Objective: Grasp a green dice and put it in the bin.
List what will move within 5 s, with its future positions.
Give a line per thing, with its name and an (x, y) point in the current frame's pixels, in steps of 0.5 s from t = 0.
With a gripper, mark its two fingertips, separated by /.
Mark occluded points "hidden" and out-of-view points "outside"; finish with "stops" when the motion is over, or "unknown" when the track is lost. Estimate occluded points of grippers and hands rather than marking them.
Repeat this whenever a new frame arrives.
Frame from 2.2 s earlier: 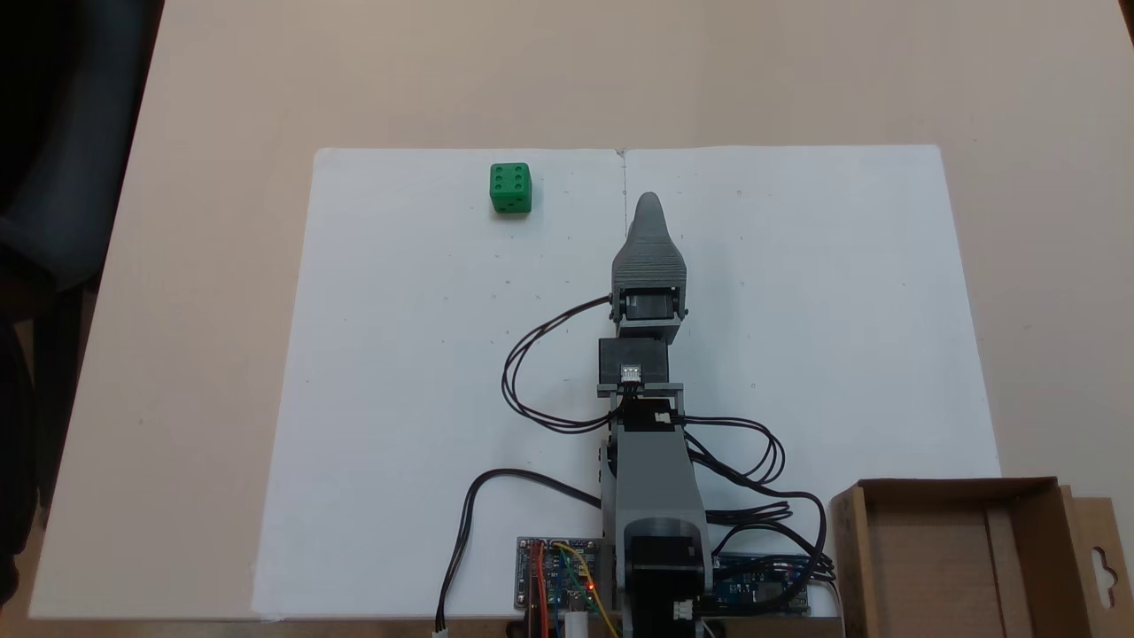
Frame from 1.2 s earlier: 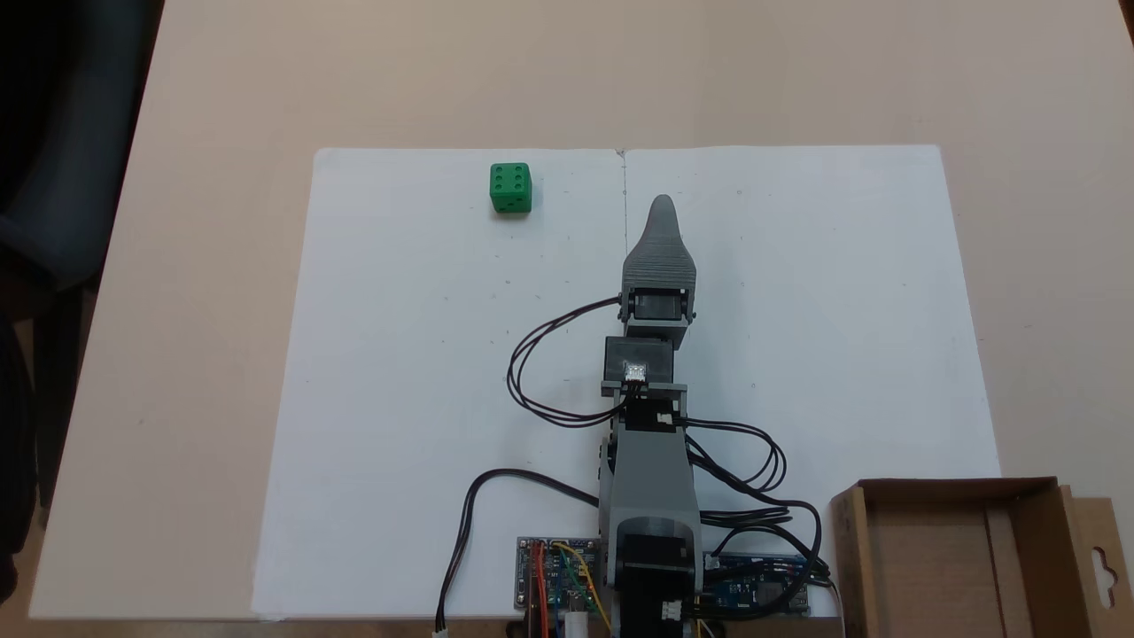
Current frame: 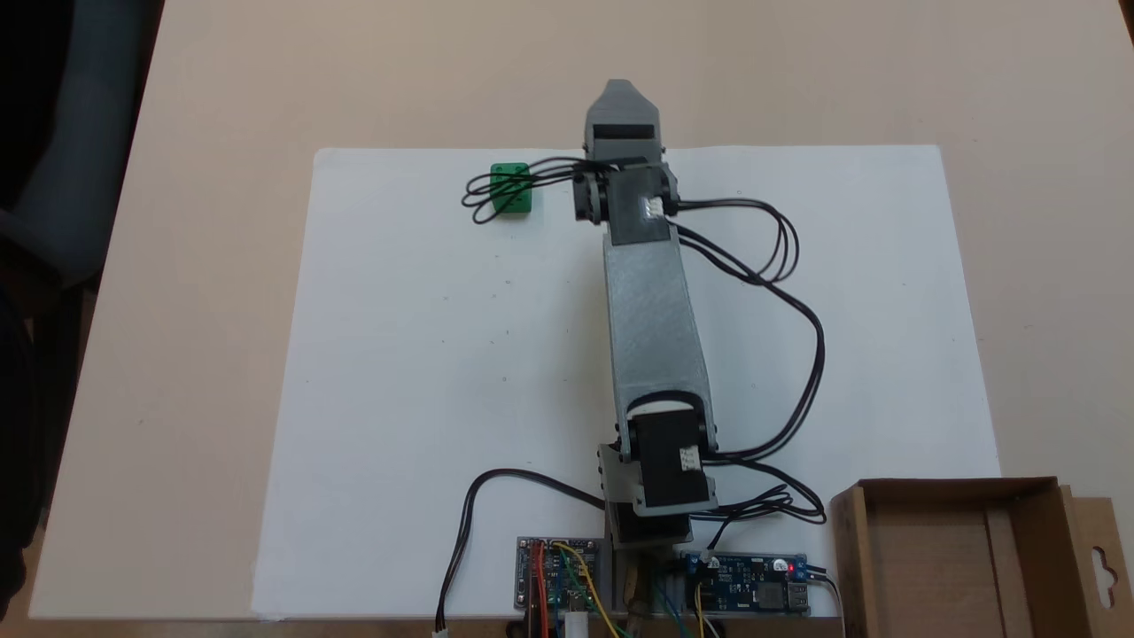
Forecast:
gripper: (595, 6)/(602, 74) (487, 88)/(526, 141) (460, 63)/(502, 112) (444, 87)/(487, 130) (441, 89)/(482, 131) (440, 91)/(481, 132) (443, 102)/(483, 142) (447, 103)/(486, 143) (449, 110)/(488, 149) (455, 116)/(488, 150) (483, 124)/(502, 145)

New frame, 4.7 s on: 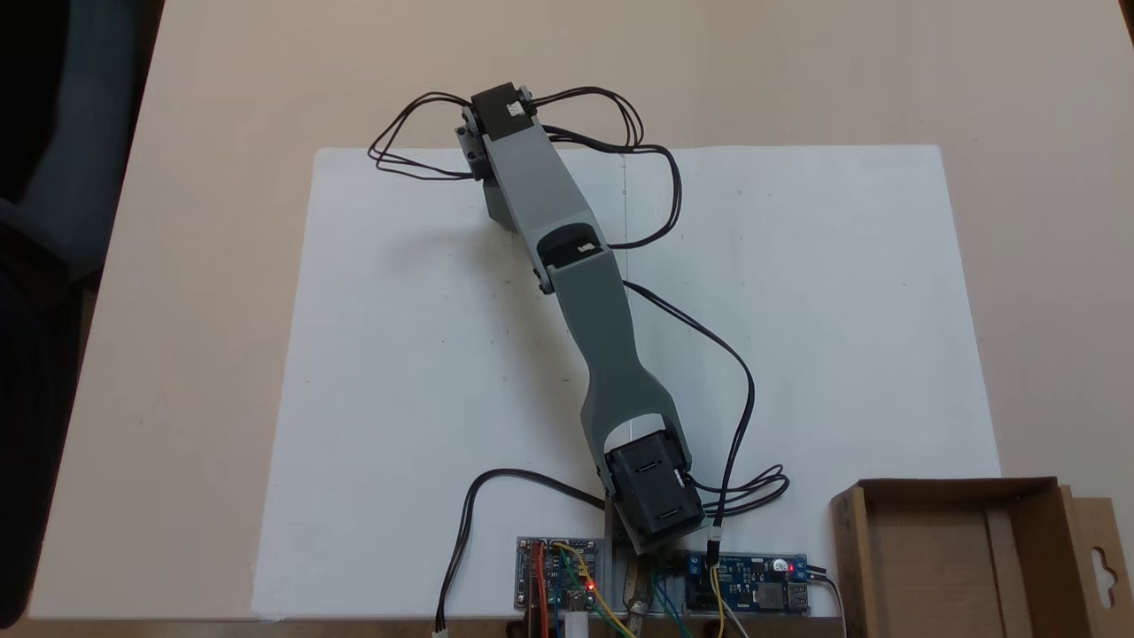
gripper: (471, 126)/(492, 148) (507, 119)/(525, 141) (711, 35)/(718, 69) (1023, 179)/(992, 211) outside/(1131, 469) (1101, 583)/(1055, 561) outside/(1084, 571) outside (1032, 19)/(981, 93) (684, 69)/(680, 135) (656, 203)/(649, 255)

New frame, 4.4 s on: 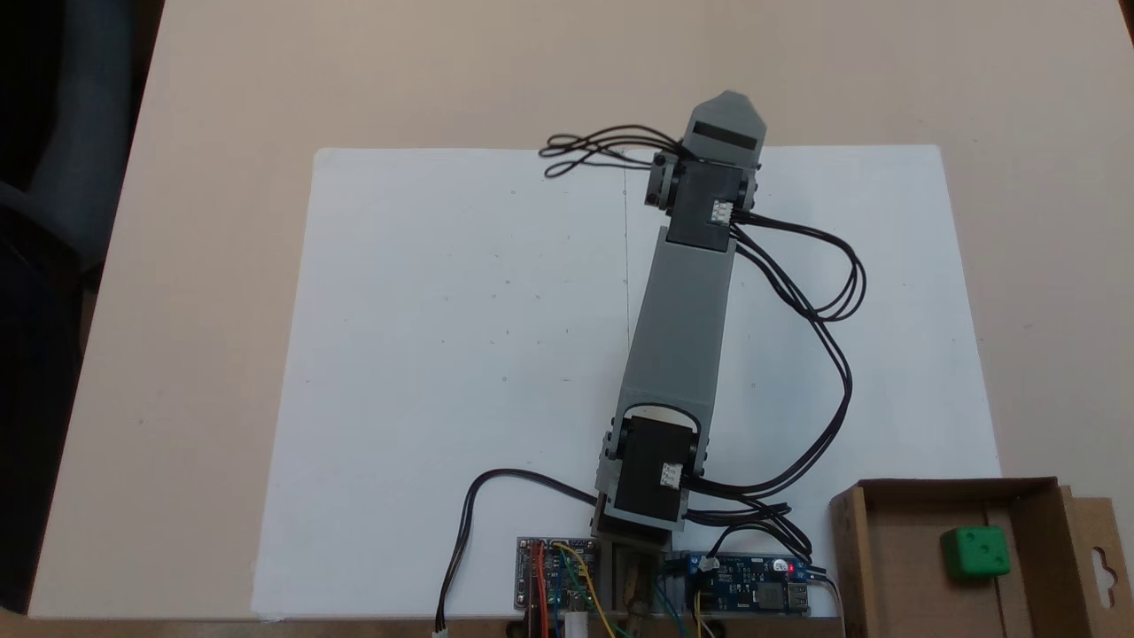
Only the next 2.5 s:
gripper: (724, 11)/(714, 83) (655, 191)/(650, 245) (646, 216)/(638, 256) (651, 201)/(641, 227) (657, 204)/(645, 211) (661, 222)/(649, 211)

